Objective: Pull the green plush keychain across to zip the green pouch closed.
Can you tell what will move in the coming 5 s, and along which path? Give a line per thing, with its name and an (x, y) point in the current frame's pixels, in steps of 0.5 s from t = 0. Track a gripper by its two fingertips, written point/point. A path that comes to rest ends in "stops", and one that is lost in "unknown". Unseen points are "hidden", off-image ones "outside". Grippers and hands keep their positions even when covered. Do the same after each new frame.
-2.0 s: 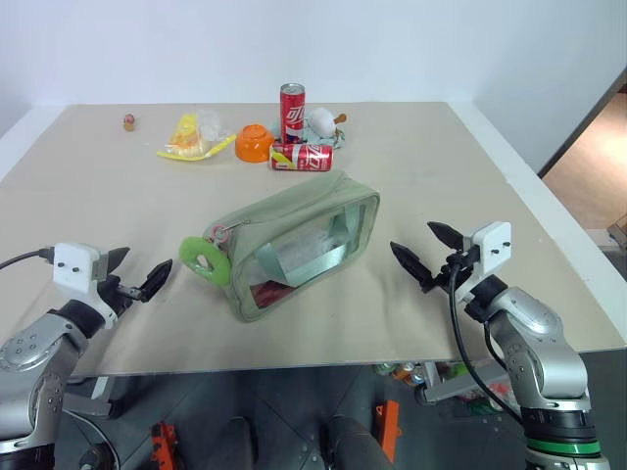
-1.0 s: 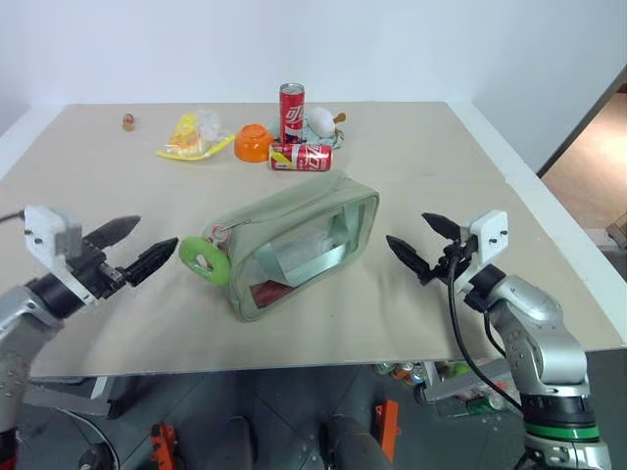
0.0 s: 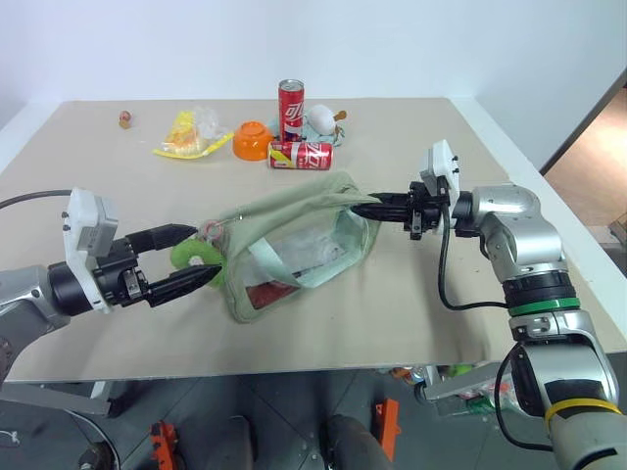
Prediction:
green pouch: (293, 246) (314, 248) (317, 251) (318, 251) (319, 252) (321, 252) (321, 253) (321, 253) (323, 257) (321, 258) (316, 259)
green plush keychain: (200, 260) (217, 241) (221, 239) (223, 235) (224, 235) (225, 234) (225, 235) (223, 229) (292, 192) (315, 208) (298, 216)
left gripper: (198, 229)/(222, 266) (188, 227)/(215, 260) (192, 212)/(217, 240) (211, 206)/(224, 236) (215, 210)/(225, 234) (220, 213)/(226, 233) (219, 211)/(226, 233) (216, 214)/(219, 222) (286, 167)/(290, 176) (318, 171)/(320, 194) (295, 163)/(300, 205)
right gripper: (359, 197)/(350, 209) (385, 215)/(376, 225) (387, 223)/(377, 233) (387, 224)/(378, 234) (389, 227)/(379, 237) (391, 231)/(381, 241) stops

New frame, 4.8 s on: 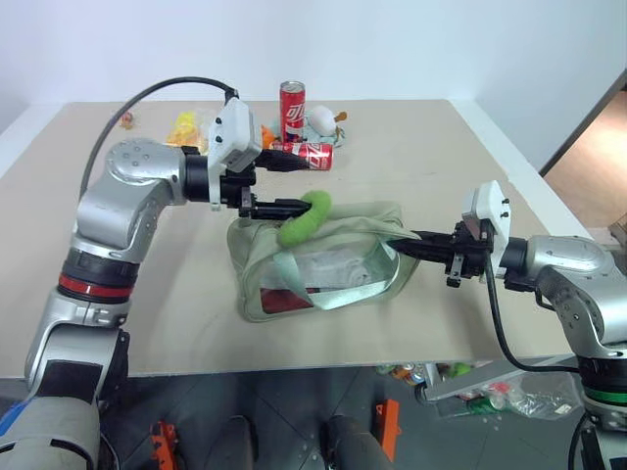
green pouch: (318, 259) (313, 259) (312, 258) (312, 258) (314, 259) (320, 261) (326, 264) (329, 258) (332, 251) (334, 242) (326, 219)
green plush keychain: (305, 218) (288, 212) (284, 208) (283, 208) (283, 209) (286, 212) (293, 215) (305, 190) (316, 165) (354, 137) (433, 146)
left gripper: (310, 164)/(312, 206) (274, 162)/(282, 204) (242, 222)/(259, 258) (241, 246)/(255, 267) (242, 256)/(252, 265) (245, 261)/(253, 267) (249, 261)/(258, 269) (249, 249)/(257, 255) (249, 236)/(256, 241) (249, 222)/(256, 227) (247, 209)/(254, 212)
right gripper: (396, 232)/(386, 243) (389, 230)/(379, 240) (385, 226)/(375, 237) (384, 225)/(374, 236) (403, 216)/(394, 238) (369, 192)/(361, 227) (300, 173)/(296, 217) (316, 155)/(310, 188) (332, 136)/(324, 158) (372, 115)/(363, 129) (451, 134)/(441, 143)

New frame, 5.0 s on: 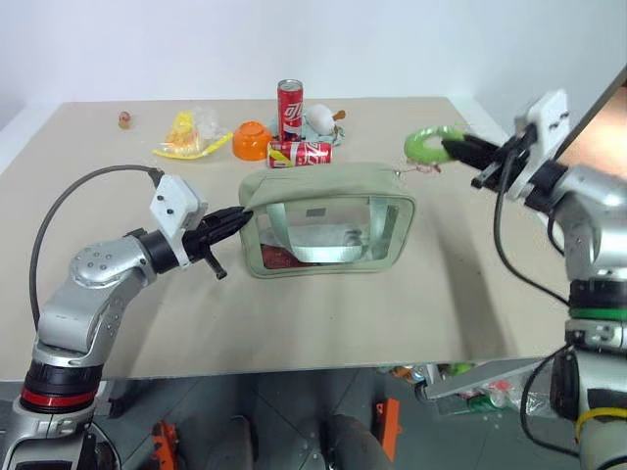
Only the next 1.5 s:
green plush keychain: (433, 146) hidden hidden (385, 251)
left gripper: (247, 209)/(254, 212) (248, 210)/(255, 213) (229, 204)/(247, 218) (209, 199)/(238, 222)
right gripper: (451, 134)/(441, 143) (393, 234)/(385, 241) (416, 210)/(397, 223) (439, 186)/(409, 204)

